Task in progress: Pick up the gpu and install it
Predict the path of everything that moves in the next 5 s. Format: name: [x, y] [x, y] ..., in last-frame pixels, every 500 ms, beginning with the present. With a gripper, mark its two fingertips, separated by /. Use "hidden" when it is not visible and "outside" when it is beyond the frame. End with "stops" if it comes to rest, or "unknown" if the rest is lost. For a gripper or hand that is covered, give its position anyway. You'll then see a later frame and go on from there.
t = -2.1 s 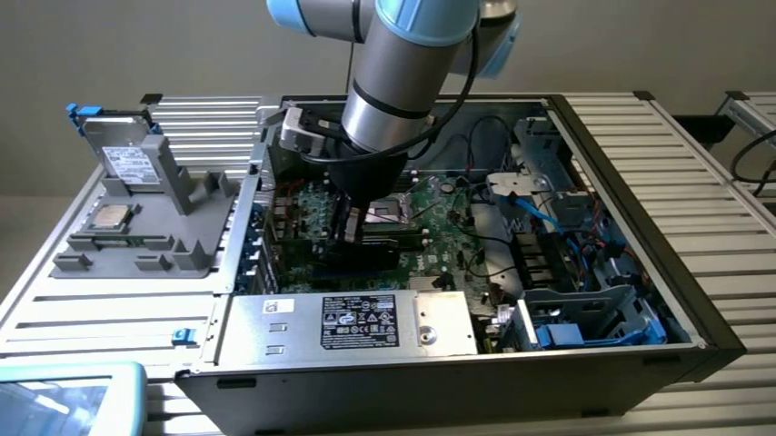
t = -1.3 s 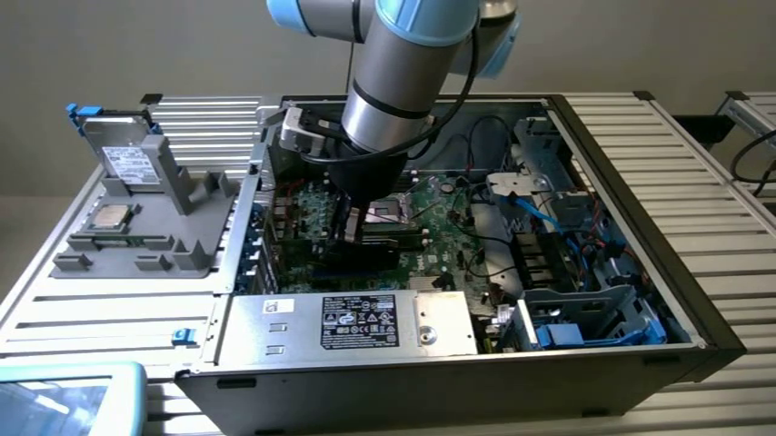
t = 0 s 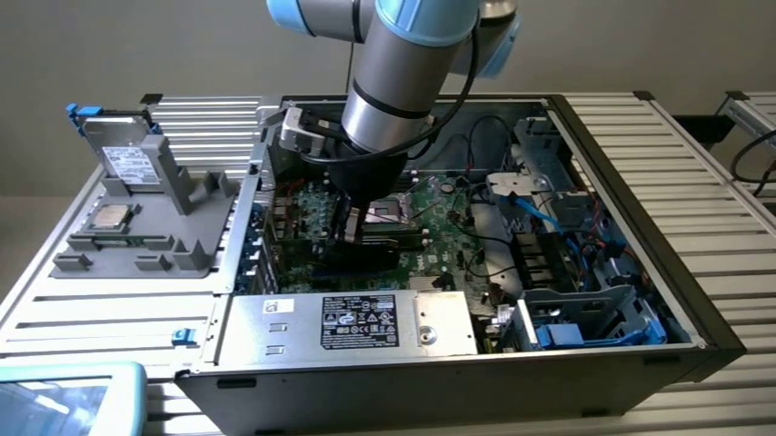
gripper: [334, 248]/[332, 259] [333, 248]/[332, 259] [334, 244]/[332, 262] [338, 242]/[335, 264] [342, 239]/[340, 262] [351, 240]/[351, 263] [359, 240]/[361, 263] [361, 235]/[363, 257] [361, 226]/[364, 249] [363, 218]/[365, 240] [365, 218]/[366, 227]

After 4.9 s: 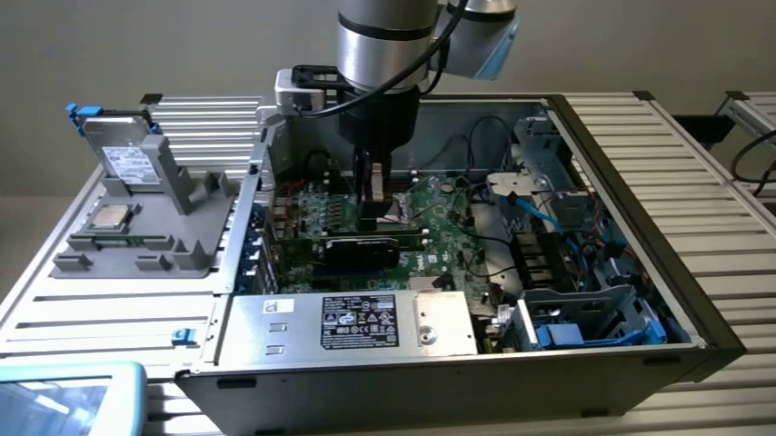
gripper: [365, 217]/[366, 230] [366, 222]/[366, 223] [366, 222]/[366, 223] [366, 222]/[366, 223] [366, 222]/[366, 223] [359, 224]/[359, 225] [345, 229]/[345, 230] [331, 232]/[331, 234] [321, 233]/[321, 234] stops

